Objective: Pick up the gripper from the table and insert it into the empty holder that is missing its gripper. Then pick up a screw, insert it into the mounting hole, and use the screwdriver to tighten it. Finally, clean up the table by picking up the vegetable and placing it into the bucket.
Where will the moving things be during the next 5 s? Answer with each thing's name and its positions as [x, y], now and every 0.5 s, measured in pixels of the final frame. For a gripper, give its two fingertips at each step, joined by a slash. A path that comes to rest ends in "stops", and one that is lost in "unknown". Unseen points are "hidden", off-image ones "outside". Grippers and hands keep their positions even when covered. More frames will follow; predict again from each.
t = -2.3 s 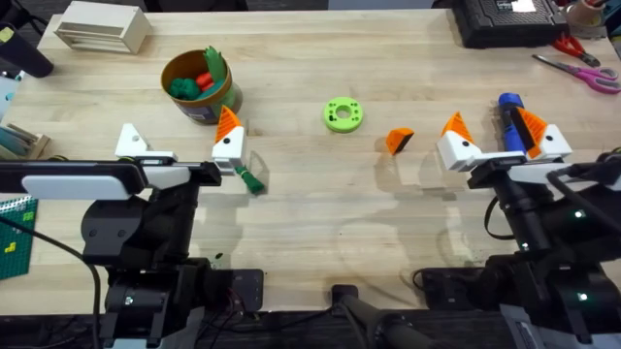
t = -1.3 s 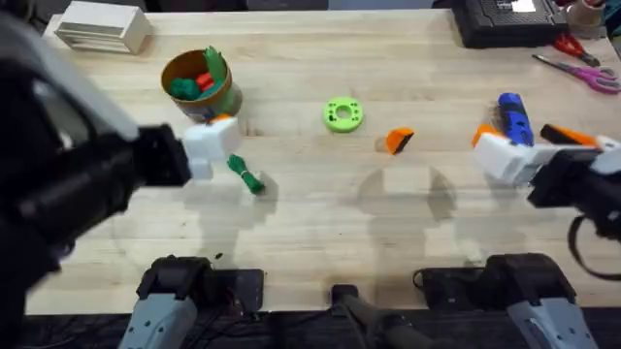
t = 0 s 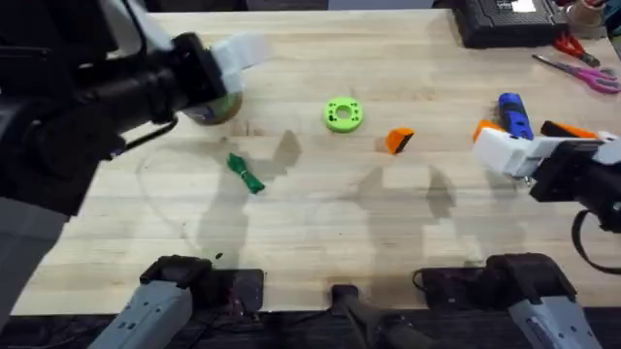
orange gripper fingertip: [399, 141] [399, 141] [399, 141] [399, 141] [399, 141] [399, 141] [399, 141] [397, 129] [393, 98] [354, 110] [290, 150]
left gripper: [215, 54]/[266, 52] [222, 80]/[283, 88] [229, 106]/[300, 124] [237, 127]/[316, 156] [251, 132]/[327, 172] [266, 137]/[337, 189] stops
right gripper: [480, 122]/[543, 124] [480, 122]/[543, 124] [480, 122]/[543, 124] [475, 123]/[535, 123] [449, 126]/[490, 116] [423, 130]/[446, 109] [401, 143]/[420, 123] [387, 137]/[401, 122] [386, 100]/[394, 100] [352, 107]/[359, 114] [298, 144]/[305, 152]

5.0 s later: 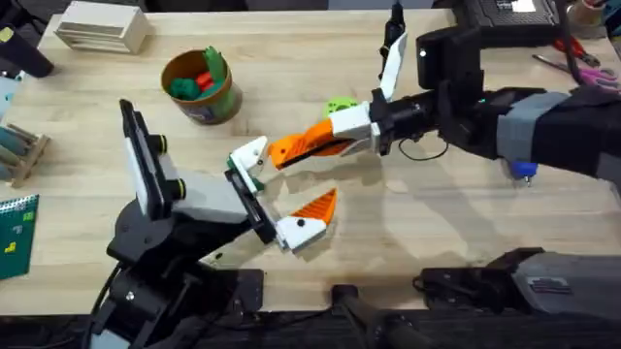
orange gripper fingertip: [290, 150] [283, 150] [275, 150] [270, 150] [273, 151] [277, 153] stops
left gripper: [266, 136]/[336, 188] [263, 135]/[334, 185] [259, 133]/[332, 181] [257, 133]/[330, 177] [287, 138]/[334, 183] [300, 144]/[337, 190] stops
right gripper: [298, 144]/[305, 152] [289, 141]/[297, 152] [278, 137]/[288, 151] [267, 134]/[279, 150] [265, 136]/[281, 155] [269, 120]/[291, 146] [286, 116]/[309, 127] [305, 115]/[328, 107] [319, 119]/[332, 111] [328, 120]/[334, 115] [329, 115]/[332, 111]

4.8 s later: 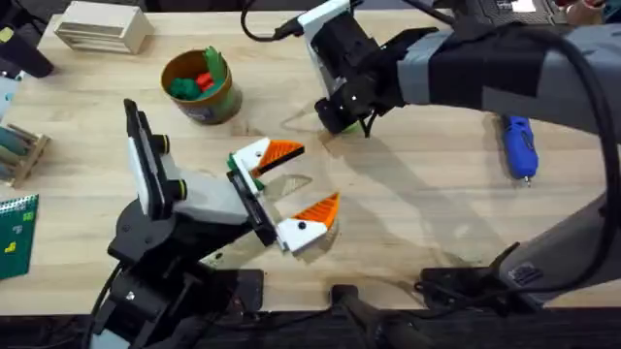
right gripper: [329, 119]/[333, 115] [328, 108]/[332, 105] [299, 103]/[303, 100] [249, 135]/[253, 132] [251, 143]/[255, 141] [251, 150]/[255, 147] [249, 154]/[253, 151] [250, 157]/[254, 154] [252, 158]/[256, 153] [253, 159]/[257, 152] [265, 167]/[287, 143]

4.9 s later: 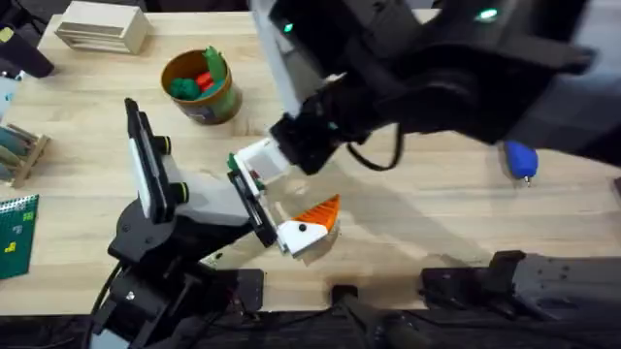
orange gripper fingertip: [276, 157] [284, 163] [294, 175] stops
small black screw: hidden [265, 162] [273, 176] stops
blue electric screwdriver: [517, 137] [517, 137] [517, 137] [517, 137] [517, 137] [517, 137] [526, 128] [548, 105] [561, 83] [537, 62] [393, 57]
left gripper: [303, 148]/[340, 194] [310, 155]/[332, 184] [319, 167]/[321, 170] stops
right gripper: [252, 169]/[265, 147] [314, 174]/[355, 144] [378, 175]/[417, 147] [448, 139]/[481, 115] [479, 125]/[510, 102] [482, 126]/[515, 102] [496, 114]/[528, 92] [527, 84]/[553, 66] [551, 53]/[570, 39] [551, 15]/[560, 8] [394, 6]/[419, 0]

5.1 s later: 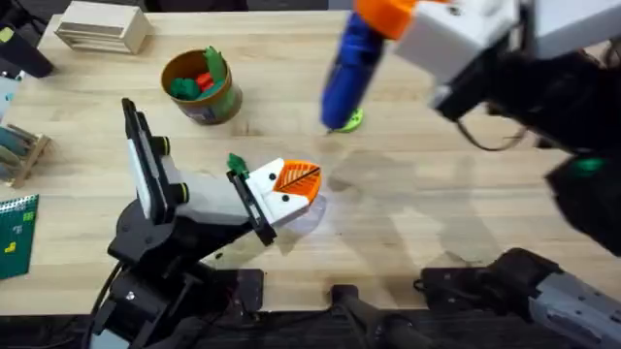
blue electric screwdriver: [358, 56] [276, 74] [276, 74] [276, 75] [273, 77] [271, 80] [269, 83] [277, 49] [282, 48] [277, 71] [270, 80]
right gripper: [355, 6]/[384, 0] [253, 52]/[283, 21] [254, 54]/[283, 23] [253, 55]/[282, 24] [250, 57]/[279, 26] [248, 61]/[277, 30] [246, 63]/[274, 33] [257, 21]/[291, 7] [263, 20]/[295, 8] [255, 47]/[283, 20] [248, 59]/[276, 34]

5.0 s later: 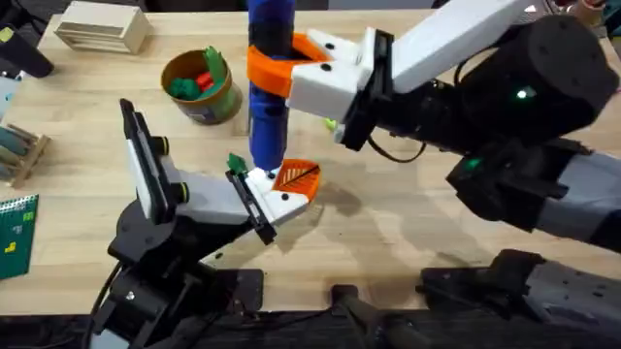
orange gripper fingertip: [293, 174] [293, 174] [293, 173] [293, 173] [293, 173] [289, 170] [269, 156] [249, 142] [210, 148] hidden hidden
small black screw: [272, 175] [272, 175] [272, 175] [272, 175] [272, 175] [268, 173] [248, 158] [228, 143] hidden hidden hidden
blue electric screwdriver: [270, 80] [270, 79] [272, 78] [275, 64] hidden hidden hidden [431, 108] stops
left gripper: [318, 165]/[320, 168] [318, 165]/[320, 168] [318, 165]/[320, 168] [317, 164]/[319, 167] [317, 164]/[319, 167] [313, 161]/[319, 166] [294, 145]/[318, 163] [274, 129]/[317, 160] [224, 143]/[284, 150] [233, 151]/[277, 158] [244, 172]/[264, 172]
right gripper: [248, 59]/[276, 34] [249, 57]/[276, 31] [251, 56]/[280, 28] [271, 43]/[302, 18] [352, 83]/[368, 57] [416, 111]/[424, 85] [410, 92]/[441, 61] [404, 74]/[458, 38] [402, 70]/[461, 37] [402, 77]/[459, 51] [402, 77]/[459, 51]

